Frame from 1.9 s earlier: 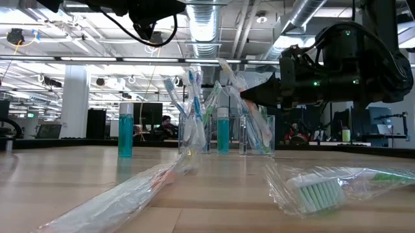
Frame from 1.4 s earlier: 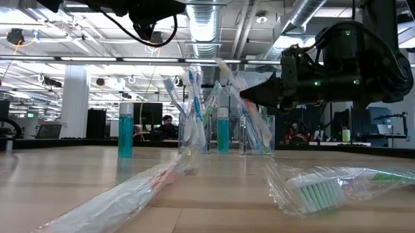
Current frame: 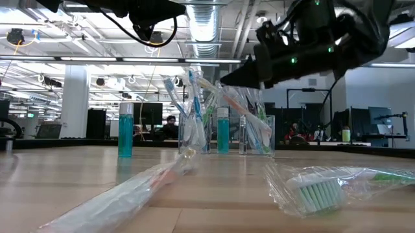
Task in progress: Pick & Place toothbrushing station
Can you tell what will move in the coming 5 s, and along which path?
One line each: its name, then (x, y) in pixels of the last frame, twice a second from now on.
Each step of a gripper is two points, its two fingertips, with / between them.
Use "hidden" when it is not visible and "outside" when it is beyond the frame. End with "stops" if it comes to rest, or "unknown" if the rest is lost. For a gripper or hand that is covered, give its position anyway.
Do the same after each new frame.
orange toothbrush in clear wrapper: (234, 106) (234, 106) (234, 106) (234, 106) (234, 106) (233, 103) (236, 95) (250, 85) (253, 95) (254, 102) (254, 104)
robot's right gripper: (220, 81)/(223, 83) (213, 85)/(216, 85) (213, 87)/(216, 86) (213, 89)/(216, 88) (214, 91)/(215, 91) (215, 87)/(215, 87) (216, 76)/(216, 76) (243, 62)/(243, 62) (244, 74)/(244, 74) (249, 82)/(249, 82) (248, 84)/(249, 86)

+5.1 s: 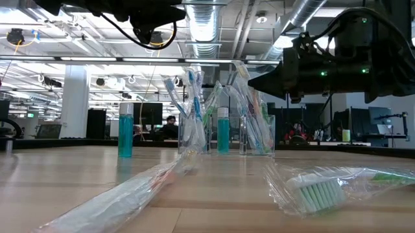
orange toothbrush in clear wrapper: (254, 104) (249, 107) (241, 107) stops
robot's left gripper: (185, 14)/(181, 1) (186, 11)/outside (186, 10)/outside (169, 59)/(168, 55) (149, 89)/(148, 86) (139, 96)/(137, 91) (134, 101)/(132, 97) (138, 94)/(135, 90) (136, 111)/(132, 109) stops
robot's right gripper: (248, 84)/(249, 86) (255, 76)/(256, 77) stops

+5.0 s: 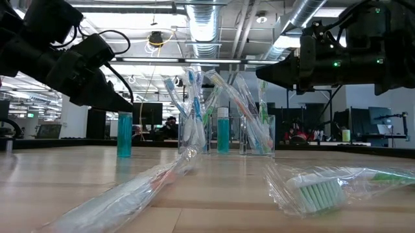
small blue mouthwash bottle: (124, 130) (135, 113) (157, 78) (188, 82) (205, 80) (216, 92) (219, 97) (219, 99) (223, 123) (221, 127) (220, 129)
robot's left gripper: (136, 111)/(134, 109) (144, 96)/(142, 93) (164, 63)/(163, 57) (192, 67)/(193, 63) (209, 62)/(212, 58) (216, 77)/(220, 75) (221, 81)/(226, 79) (221, 82)/(226, 80) (220, 85)/(225, 83) (220, 85)/(225, 83) (221, 74)/(226, 71)

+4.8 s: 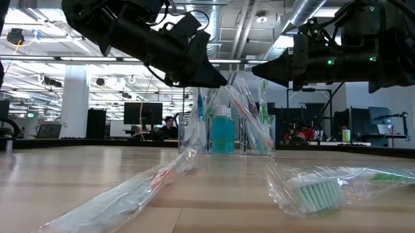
green toothbrush in clear wrapper: (353, 186) (353, 186) (353, 186) (353, 186) (353, 186) (353, 186) (353, 186) (357, 191) (361, 195) stops
robot's left gripper: (220, 84)/(226, 82) (221, 47)/(225, 43) (215, 21)/(211, 10) (194, 54)/(179, 47) (195, 76)/(181, 70) (199, 72)/(185, 64) (200, 69)/(187, 61) (202, 66)/(189, 58) (205, 60)/(192, 52) stops
robot's right gripper: (252, 71)/(253, 73) (252, 71)/(253, 73) (252, 67)/(253, 69) (247, 53)/(247, 55) (254, 52)/(253, 54) (293, 94)/(287, 96) (346, 114)/(332, 116) (388, 130)/(366, 132) (395, 180)/(368, 177) (408, 168)/(347, 164) outside/(350, 201)

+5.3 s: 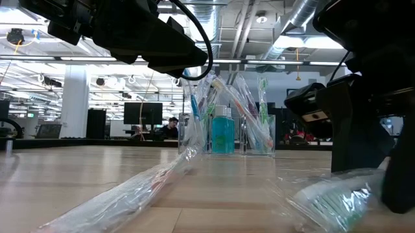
green toothbrush in clear wrapper: (360, 197) (349, 151) (336, 66) (319, 23) (306, 24) (295, 22) (285, 12) (276, 9) (261, 9) stops
robot's left gripper: (205, 60)/(192, 51) (205, 59)/(192, 50) (205, 58)/(193, 49) (206, 56)/(194, 46) (213, 53)/(203, 44) (231, 39)/(231, 32) (241, 13)/(244, 5) (242, 3)/outside outside (243, 1)/outside outside
robot's right gripper: (397, 217)/(347, 205) (352, 186)/(345, 185) (314, 59)/(312, 60) (286, 3)/(286, 3) (274, 17)/(274, 17) (277, 3)/(277, 3) outside outside outside outside outside

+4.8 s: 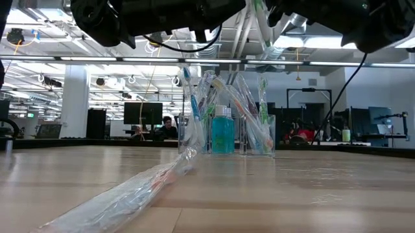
green toothbrush in clear wrapper: (259, 7) (257, 9) (257, 9) (241, 12) (215, 27) (200, 45) (196, 59) (196, 75) (197, 90) (197, 94) (198, 97)
robot's left gripper: (244, 2)/outside (260, 7)/outside (264, 5)/(265, 2) (259, 10)/(259, 9) (222, 30)/(222, 29) (211, 54)/(212, 53) (205, 69)/(205, 68) (203, 82)/(204, 81) (205, 99)/(206, 98) stops
robot's right gripper: outside outside outside outside outside outside/(232, 3) stops

